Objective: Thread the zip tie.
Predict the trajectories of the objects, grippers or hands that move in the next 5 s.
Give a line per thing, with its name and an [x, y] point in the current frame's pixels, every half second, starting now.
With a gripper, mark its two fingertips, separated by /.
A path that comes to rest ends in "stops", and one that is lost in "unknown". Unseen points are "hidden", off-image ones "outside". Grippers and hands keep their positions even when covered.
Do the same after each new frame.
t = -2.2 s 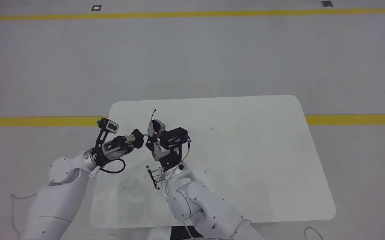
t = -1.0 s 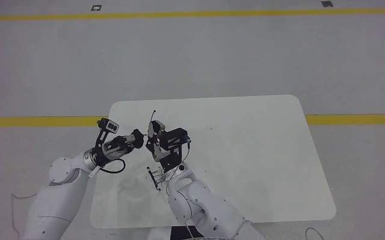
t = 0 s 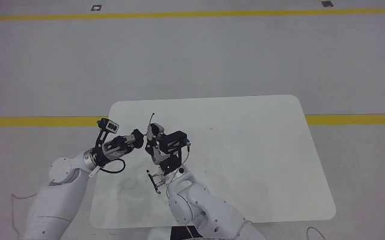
black zip tie: [149, 125] [149, 126] [148, 127] [149, 128] [146, 128] [146, 130] [147, 130] [150, 130] [147, 128] [126, 121] [128, 120]
black zip tie: [137, 136] [137, 136] [137, 136] [137, 137] [137, 137] [137, 137] [137, 136] [137, 136] [136, 134] [121, 130] [122, 131]
robot's left gripper: [143, 135]/[143, 135] [143, 135]/[143, 135] [143, 135]/[143, 135] [143, 135]/[143, 135] [143, 135]/[143, 135] [143, 135]/[143, 135] [143, 135]/[143, 135] [143, 135]/[143, 135] [142, 132]/[142, 132] [124, 129]/[124, 128] [130, 131]/[129, 131]
robot's right gripper: [148, 125]/[148, 125] [148, 126]/[148, 125] [145, 126]/[146, 126] [148, 128]/[148, 128] [145, 129]/[145, 129] [145, 130]/[145, 130] [149, 129]/[149, 129] [150, 129]/[153, 128] [144, 138]/[174, 133] [147, 137]/[166, 139] [146, 140]/[154, 147]

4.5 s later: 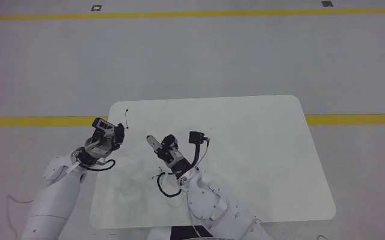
robot's left gripper: [124, 129]/[124, 128] [130, 131]/[129, 131] [131, 132]/[131, 132] [128, 127]/[128, 126] stops
robot's right gripper: [147, 137]/[166, 139] [146, 140]/[154, 147] [168, 127]/[151, 146] [168, 127]/[149, 147] [165, 124]/[143, 144] [147, 124]/[134, 137] [142, 122]/[132, 132] [137, 121]/[130, 129] [133, 125]/[133, 126] [139, 126]/[139, 126] [137, 125]/[133, 129]

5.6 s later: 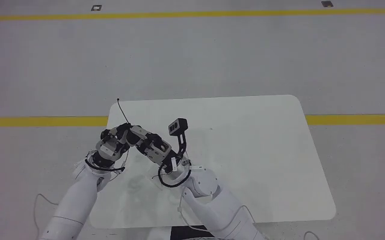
black zip tie: [125, 116] [131, 123] [137, 130] [141, 135] [142, 136] [143, 138] [144, 145] [147, 147] [150, 148] stops
black zip tie: hidden hidden hidden hidden hidden [129, 133] [132, 139] [134, 140] [136, 142] stops
robot's left gripper: [127, 126]/[127, 125] [127, 126]/[127, 125] [127, 126]/[127, 125] [127, 126]/[127, 125] [127, 126]/[127, 125] [127, 126]/[127, 125] [129, 133]/[129, 133] stops
robot's right gripper: [131, 126]/[129, 129] [130, 128]/[130, 128] [132, 129]/[132, 129] [137, 128]/[137, 128] [142, 128]/[142, 129] [164, 118]/[155, 127] [184, 116]/[164, 133] stops

